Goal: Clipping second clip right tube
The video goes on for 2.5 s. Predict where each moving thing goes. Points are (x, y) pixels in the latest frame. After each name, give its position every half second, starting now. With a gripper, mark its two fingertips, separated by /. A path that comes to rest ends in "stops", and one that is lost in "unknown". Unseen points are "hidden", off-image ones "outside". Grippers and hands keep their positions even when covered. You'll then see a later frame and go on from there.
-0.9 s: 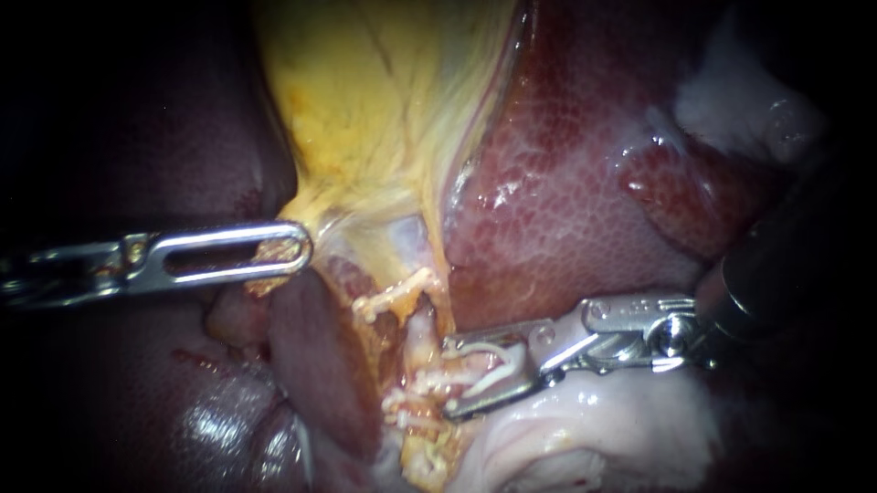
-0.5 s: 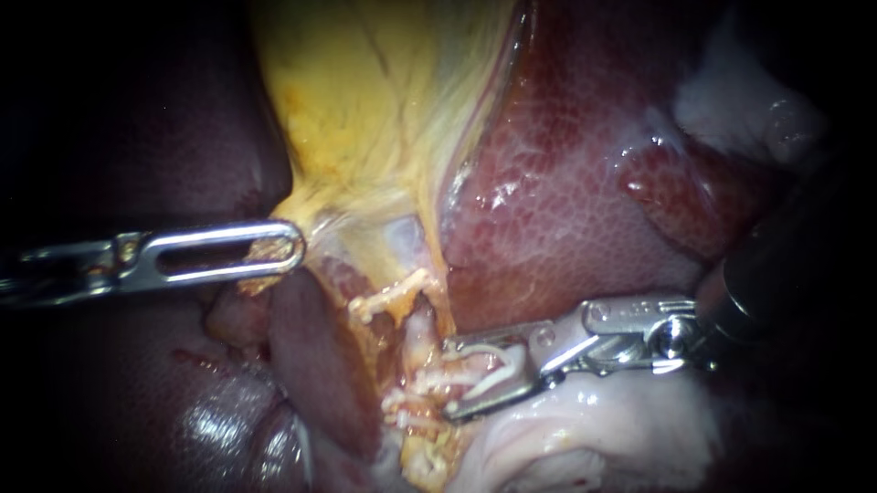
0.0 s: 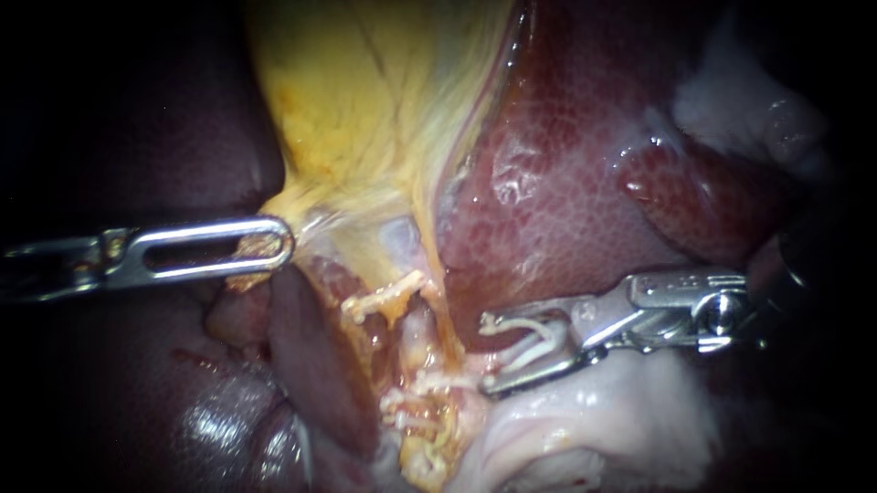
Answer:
white surgical clip: (521, 345) (487, 345) (464, 354) (451, 374) (438, 382) (436, 381)
left gripper: (292, 241)/(288, 251) (292, 242)/(288, 251) (289, 234)/(285, 244) (288, 218)/(284, 229) stops
right gripper: (482, 320)/(485, 386) (453, 319)/(450, 384) (431, 327)/(426, 393) (418, 348)/(414, 413) (405, 368)/(401, 411) (400, 381)/(397, 392)

